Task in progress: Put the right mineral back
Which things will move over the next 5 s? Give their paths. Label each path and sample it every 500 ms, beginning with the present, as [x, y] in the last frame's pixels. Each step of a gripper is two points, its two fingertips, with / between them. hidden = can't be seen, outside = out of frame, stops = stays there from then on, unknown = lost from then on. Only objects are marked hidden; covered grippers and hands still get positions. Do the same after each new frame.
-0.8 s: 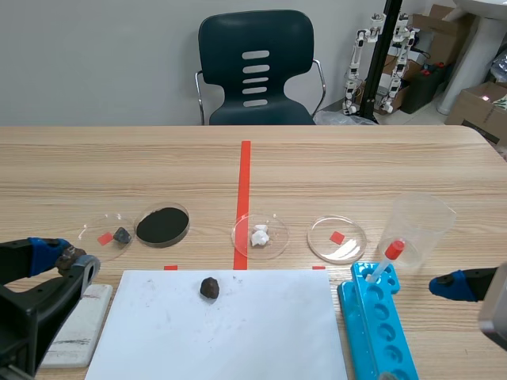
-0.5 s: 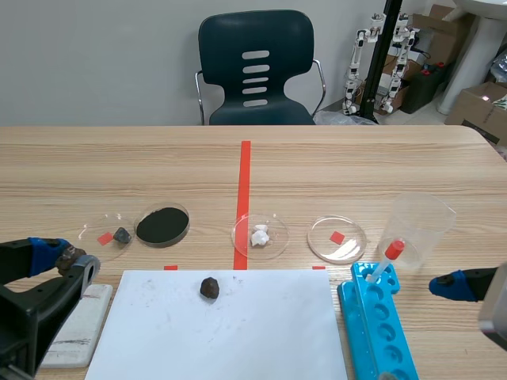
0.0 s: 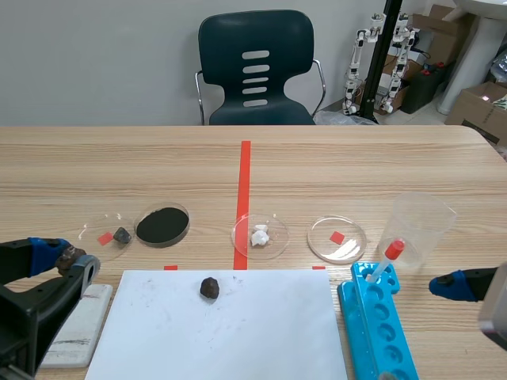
dark brown mineral: [70, 260] [70, 260] [70, 265] hidden hidden hidden hidden hidden hidden hidden [293, 279]
robot's left gripper: [77, 250]/[94, 259] [77, 250]/[94, 259] [77, 256]/[93, 264] [108, 246]/[123, 253] [207, 253]/[218, 260] [291, 260]/[302, 269] [302, 260]/[311, 268] [303, 264]/[312, 271] [298, 271]/[307, 279] [291, 268]/[311, 286] [285, 246]/[326, 279]

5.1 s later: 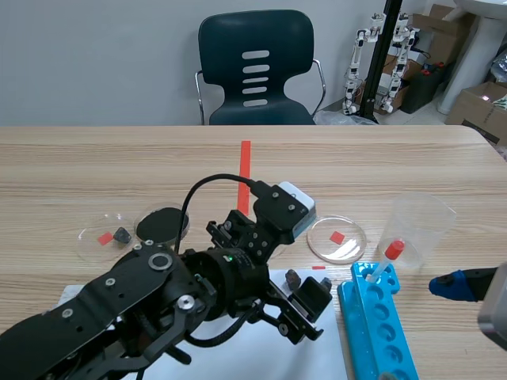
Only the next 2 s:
robot's left gripper: [283, 245]/[325, 278] [260, 241]/[303, 273] stops

